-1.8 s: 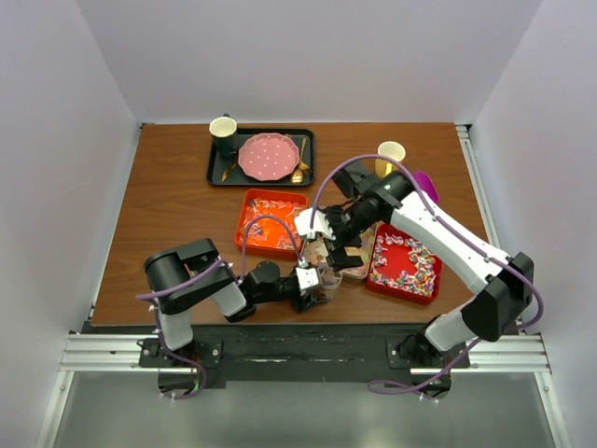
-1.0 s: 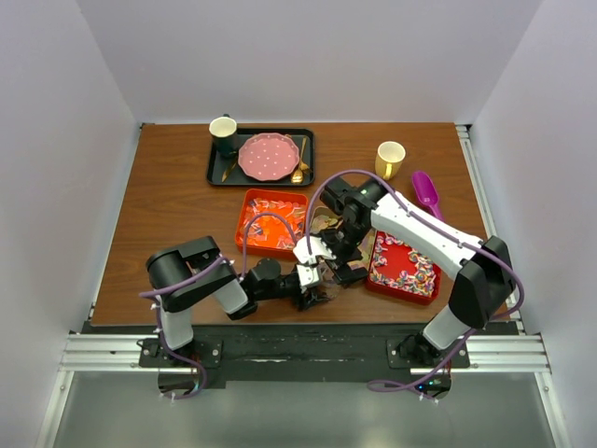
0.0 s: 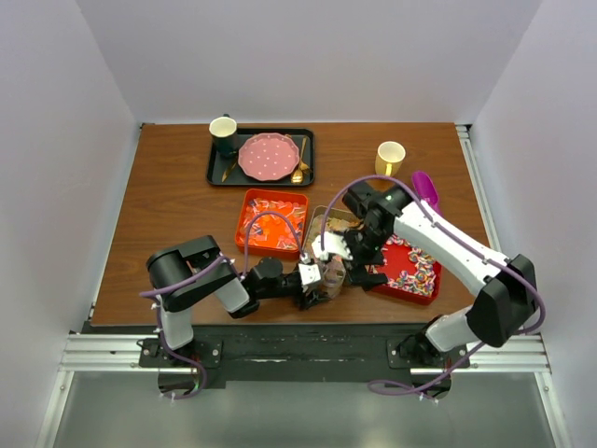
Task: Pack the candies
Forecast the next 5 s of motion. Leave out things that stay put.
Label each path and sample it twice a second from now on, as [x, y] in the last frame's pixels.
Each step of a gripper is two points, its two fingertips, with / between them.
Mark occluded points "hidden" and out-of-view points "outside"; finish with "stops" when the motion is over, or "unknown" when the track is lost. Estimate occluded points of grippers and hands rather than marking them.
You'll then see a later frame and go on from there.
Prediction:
robot's right gripper: [363, 290]/[350, 260] [340, 287]/[323, 259] [344, 292]/[327, 263] [358, 297]/[344, 267] [345, 278]/[333, 248] [339, 282]/[322, 258] [336, 283]/[326, 262] [330, 287]/[331, 260] [345, 274]/[340, 240] [341, 281]/[324, 252] [346, 289]/[327, 261]

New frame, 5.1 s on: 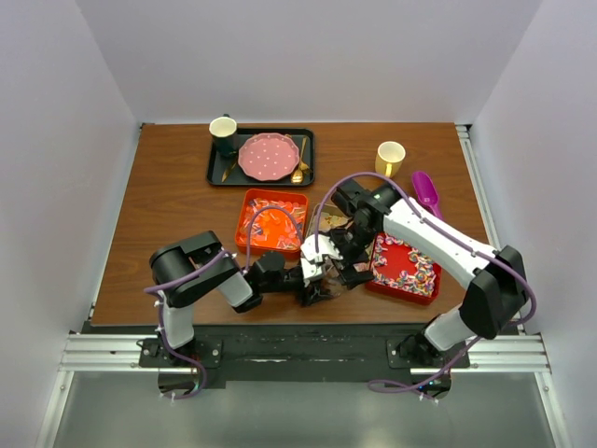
robot's right gripper: [348, 290]/[330, 260] [363, 295]/[348, 264] [345, 287]/[332, 258] [345, 290]/[332, 261] [361, 297]/[349, 266] [346, 281]/[334, 252] [343, 288]/[328, 259] [346, 289]/[331, 259] [339, 280]/[331, 260] [339, 282]/[331, 261] [334, 281]/[334, 259]

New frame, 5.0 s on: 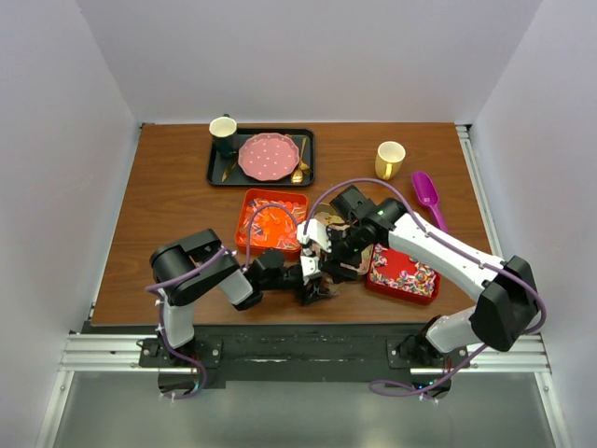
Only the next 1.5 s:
robot's left gripper: [327, 275]/[331, 292] [324, 269]/[330, 297] [307, 268]/[315, 296] [242, 217]/[269, 237]
robot's right gripper: [334, 281]/[334, 259] [332, 280]/[334, 259] [333, 283]/[336, 256] [351, 206]/[376, 186]

